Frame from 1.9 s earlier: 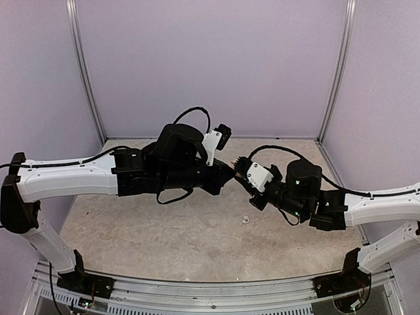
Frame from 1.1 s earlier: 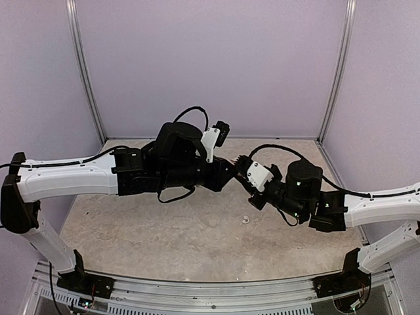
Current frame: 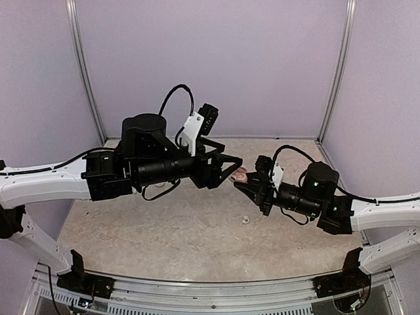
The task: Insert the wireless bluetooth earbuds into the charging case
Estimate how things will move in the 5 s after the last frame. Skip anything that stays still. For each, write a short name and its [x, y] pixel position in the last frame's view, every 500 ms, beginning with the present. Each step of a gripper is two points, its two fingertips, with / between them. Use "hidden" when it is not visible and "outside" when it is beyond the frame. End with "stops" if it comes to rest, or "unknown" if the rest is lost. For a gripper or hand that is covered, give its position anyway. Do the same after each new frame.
pink charging case: [239, 175] [241, 189] [240, 193] [240, 188] [240, 186] [240, 185] [246, 180] [251, 176] [252, 178] stops
pink earbud: [241, 177] [246, 190] [244, 196] hidden hidden [243, 186] [250, 180] [255, 176] [256, 178] stops
robot's left gripper: [224, 148]/[241, 162] [207, 146]/[220, 184] [226, 166]/[236, 204] [228, 160]/[243, 191] [231, 157]/[248, 183] [227, 151]/[246, 179] [176, 123]/[196, 131] [181, 160]/[194, 161] [189, 165]/[203, 171] [193, 169]/[204, 173] [194, 176]/[204, 178]
robot's right gripper: [236, 183]/[239, 176] [241, 200]/[241, 192] [239, 203]/[238, 196] [238, 201]/[238, 194] [237, 199]/[238, 192] [238, 196]/[239, 189] [246, 188]/[247, 182] [251, 185]/[252, 180] [251, 186]/[252, 182] stops

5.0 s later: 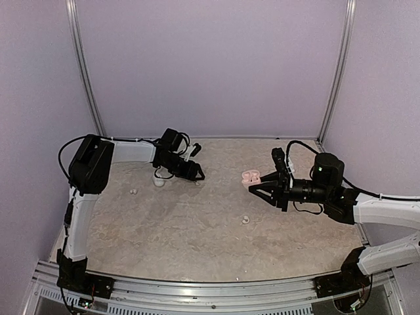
pink earbud: [197, 183] hidden [203, 188] [204, 189] [203, 190] [200, 193] [190, 216] [182, 235] stops
robot's left gripper: [194, 177]/[204, 179] [196, 190]/[206, 193] [196, 170]/[205, 174] [200, 181]/[210, 186] [199, 183]/[207, 187] [202, 189]/[205, 191] [192, 221]/[195, 223] [185, 216]/[193, 223] [182, 221]/[190, 228] [181, 227]/[188, 233] [180, 229]/[187, 235]

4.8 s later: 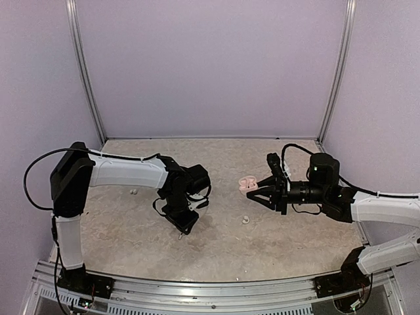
pink charging case: [248, 185] [248, 186] [248, 186] [249, 181] [244, 175] [238, 170] [239, 165] stops
pink earbud: [251, 185] [251, 186] [251, 186] [252, 181] [247, 176] [241, 172] [241, 168] stops
pink earbud: [181, 235] [181, 236] [182, 234] [187, 204] [205, 172] [222, 158] [230, 160] [234, 160] [234, 160] [235, 162] hidden
robot's left gripper: [181, 228]/[188, 234] [180, 231]/[186, 236] [180, 231]/[185, 235] [187, 201]/[191, 204] [203, 150]/[208, 153] [221, 148]/[226, 151] [227, 153]/[231, 155] [230, 153]/[234, 155] [229, 155]/[233, 157] [232, 156]/[236, 158] [232, 156]/[239, 161]
robot's right gripper: [248, 195]/[249, 189] [248, 196]/[249, 191] [248, 196]/[249, 191] [248, 193]/[250, 188] [245, 183]/[247, 176] [235, 178]/[239, 171] [235, 175]/[240, 168] [234, 172]/[239, 166] stops

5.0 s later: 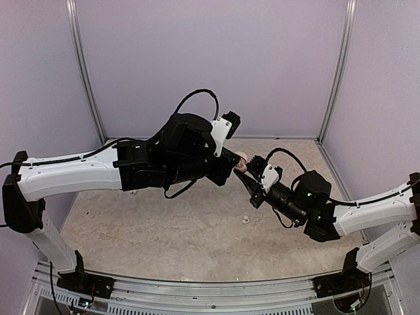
pink charging case: [240, 163] [240, 163] [239, 168] [238, 176] [237, 184] [236, 188] [235, 188] [233, 189] [231, 191] [233, 189] [236, 187]
pink earbud: [241, 165] [242, 166] [242, 171] [242, 179] [241, 186] [240, 190] [240, 190] [238, 190] [236, 192] hidden hidden
robot's left gripper: [232, 156]/[239, 161] [232, 153]/[244, 161] [205, 132]/[231, 147] [193, 144]/[211, 164] [212, 155]/[229, 181] [213, 158]/[231, 184] [211, 157]/[226, 188] [220, 174]/[228, 208] [226, 186]/[230, 219] [224, 186]/[227, 220] [207, 157]/[219, 187]
robot's right gripper: [234, 171]/[240, 165] [235, 171]/[240, 165] [234, 175]/[238, 169] [239, 184]/[241, 176] [235, 195]/[236, 187] [235, 198]/[235, 190] [235, 199]/[235, 192] [234, 199]/[233, 191] [232, 202]/[232, 194] [232, 201]/[231, 193] [235, 191]/[235, 185]

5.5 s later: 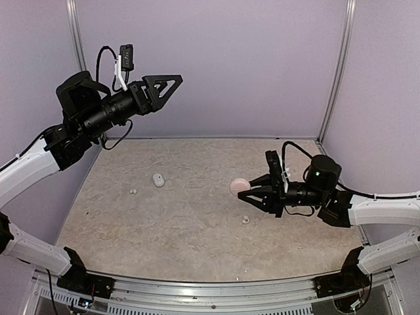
pink charging case: [240, 187] [237, 190] [229, 188] [221, 192] [220, 197] [240, 166] [244, 159] [245, 166] [245, 174] stops
robot's left gripper: [165, 82]/[180, 78] [154, 96]/[166, 87] [189, 146]/[205, 155] [202, 163]/[222, 181] [203, 162]/[223, 188] [161, 132]/[187, 143] [143, 131]/[168, 129] [141, 132]/[166, 129] [141, 137]/[166, 134] [136, 147]/[160, 142] [142, 170]/[162, 166]
robot's right gripper: [239, 194]/[239, 189] [237, 201]/[237, 196] [230, 193]/[230, 188] [220, 201]/[219, 196] [221, 207]/[220, 203] [241, 171]/[242, 169] [243, 161]/[245, 161] [243, 171]/[245, 171] [245, 177]/[249, 177] [253, 170]/[263, 170] [262, 151]/[278, 148]

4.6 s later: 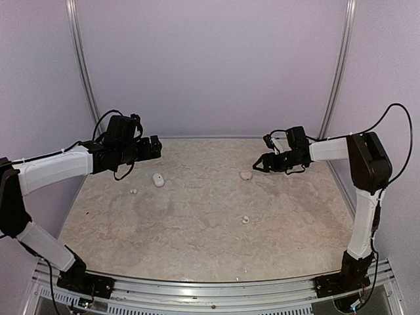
white charging case: [158, 180] [158, 180] [159, 180] [161, 180] hidden [217, 166] [218, 169] [220, 171] [220, 172] [218, 172] [223, 175]
robot's left gripper: [137, 150]/[161, 146] [143, 171]/[163, 168] [151, 179]/[166, 177] [160, 180]/[170, 180] [198, 177]/[207, 182] [217, 165]/[227, 173] [217, 165]/[227, 174] [217, 166]/[227, 175] [218, 166]/[228, 175] [216, 166]/[228, 178] [199, 168]/[218, 199]
robot's right gripper: [254, 167]/[265, 167] [263, 149]/[280, 145] [264, 146]/[280, 141] [262, 148]/[275, 143] [248, 162]/[254, 159] [232, 170]/[235, 167] [228, 171]/[230, 169] [226, 170]/[227, 168] [223, 171]/[225, 169] [222, 172]/[223, 171] [228, 169]/[229, 168]

